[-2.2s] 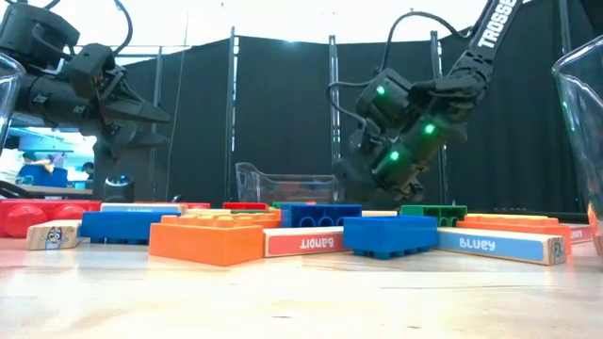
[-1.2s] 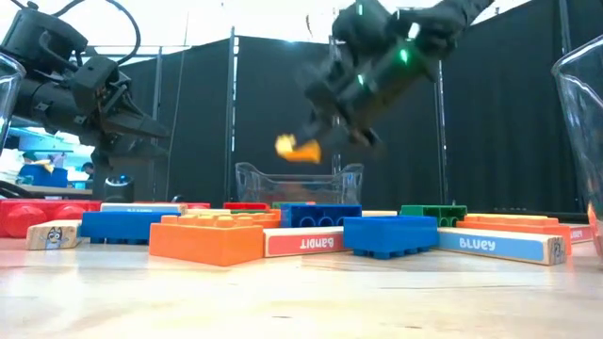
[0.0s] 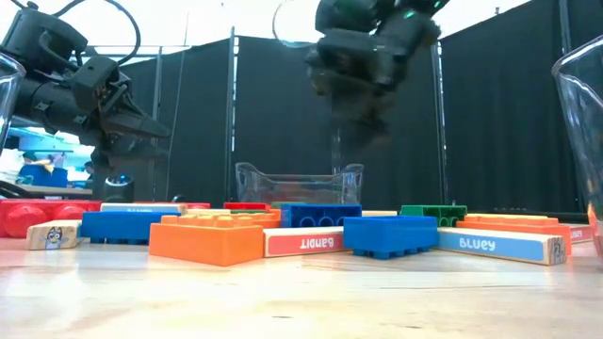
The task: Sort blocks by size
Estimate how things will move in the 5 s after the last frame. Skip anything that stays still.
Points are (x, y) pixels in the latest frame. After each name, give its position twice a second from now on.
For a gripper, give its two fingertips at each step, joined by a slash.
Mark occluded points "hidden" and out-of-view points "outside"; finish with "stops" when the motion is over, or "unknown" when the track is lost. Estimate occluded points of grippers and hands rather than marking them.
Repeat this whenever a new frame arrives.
wooden block: (379, 215) (379, 215) (379, 215) (349, 184) (232, 63) hidden hidden hidden hidden hidden hidden
robot's left gripper: (167, 154)/(167, 134) (167, 154)/(167, 134) (167, 154)/(167, 134) (167, 154)/(167, 134) (167, 153)/(168, 134) (168, 152)/(169, 132) (171, 66)/(159, 38) (120, 21)/outside (116, 44)/(104, 14) (113, 53)/(103, 23) (115, 59)/(110, 32)
robot's right gripper: (323, 138)/(337, 158) (356, 186)/(367, 191) (369, 213)/(378, 216) (357, 210)/(360, 211) (197, 39)/(202, 48) outside outside (152, 6)/(162, 43) (291, 153)/(297, 156) (315, 178)/(323, 185) (306, 164)/(317, 172)

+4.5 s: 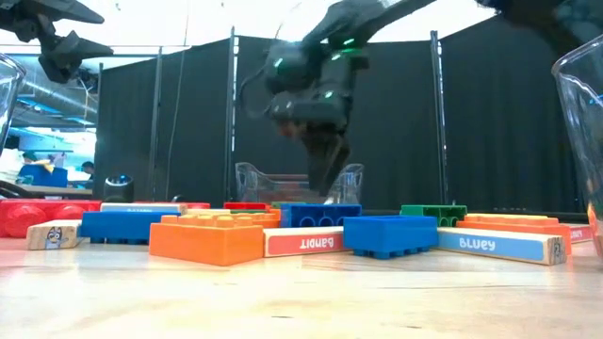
small orange toy brick: hidden hidden hidden (269, 211) (266, 181) (286, 142) hidden hidden hidden hidden hidden
red toy brick: (246, 207) (246, 207) (244, 207) (234, 207) (220, 207) (213, 207) (213, 207) (213, 207) (213, 207) (213, 207) (207, 207)
robot's left gripper: (113, 53)/(103, 23) (115, 59)/(110, 32) (116, 61)/(111, 33) (113, 68)/(109, 42) (113, 69)/(109, 43) (113, 69)/(110, 43) (113, 69)/(110, 44) stops
robot's right gripper: (315, 178)/(323, 185) (306, 164)/(317, 172) (272, 194)/(293, 201) (267, 214)/(289, 217) (265, 204)/(276, 208) (294, 107)/(305, 111) (287, 125)/(308, 136) (222, 120)/(244, 134) (191, 155)/(213, 159) (224, 179)/(241, 180) (228, 200)/(245, 203)

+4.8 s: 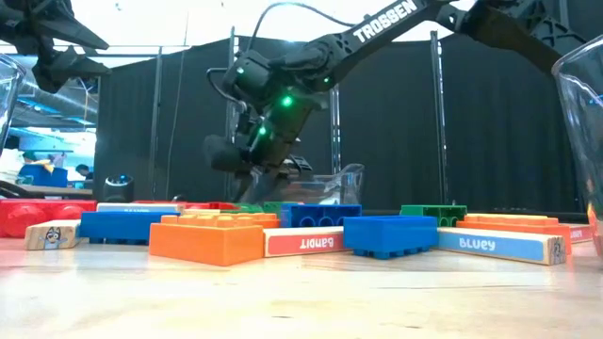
red toy brick: (213, 207) (198, 206) (184, 205) (170, 204) stops
robot's right gripper: (234, 196)/(251, 198) (235, 197)/(252, 198) (261, 128)/(258, 126) (269, 199)/(245, 175) (279, 211)/(249, 194) (281, 203)/(266, 190) (224, 144)/(245, 155) (218, 183)/(246, 187) (236, 223)/(253, 221) (332, 77)/(342, 88) outside

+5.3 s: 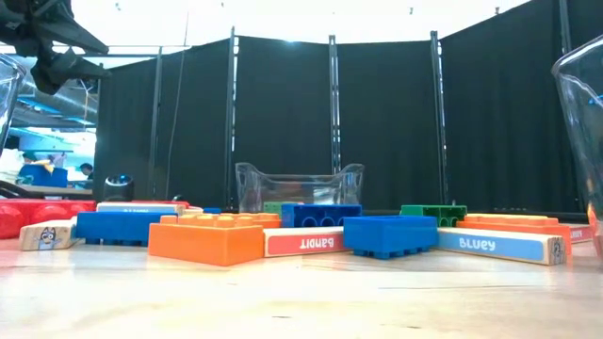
robot's right gripper: outside outside/(524, 13) (495, 145)/(467, 145) (457, 190)/(431, 184) (465, 210)/(434, 202) (423, 201)/(412, 190) (436, 200)/(418, 197) (455, 226)/(436, 221) (415, 207)/(410, 205) (227, 31)/(233, 43) outside

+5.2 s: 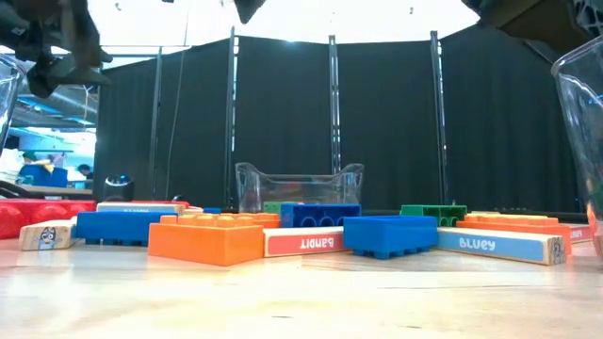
robot's right gripper: outside outside (371, 23)/(379, 35) (454, 124)/(485, 127) (469, 215)/(505, 211) (457, 217)/(467, 216) (213, 40)/(221, 52) outside outside (302, 2)/(304, 32) (497, 84)/(483, 94)

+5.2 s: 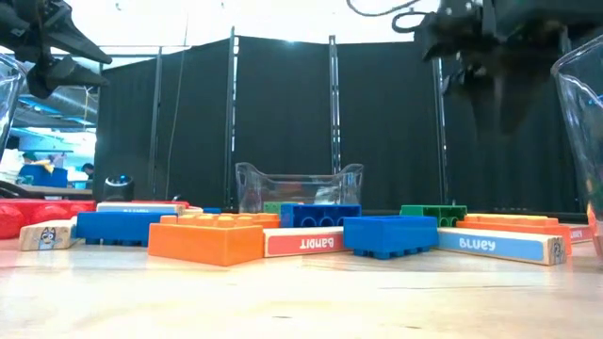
robot's right gripper: (506, 129)/(482, 138) (557, 230)/(511, 223) (527, 230)/(511, 231) (450, 201)/(443, 200) (467, 203)/(444, 203) (470, 227)/(460, 225) (387, 162)/(387, 163) outside/(174, 17) outside outside outside/(345, 24)

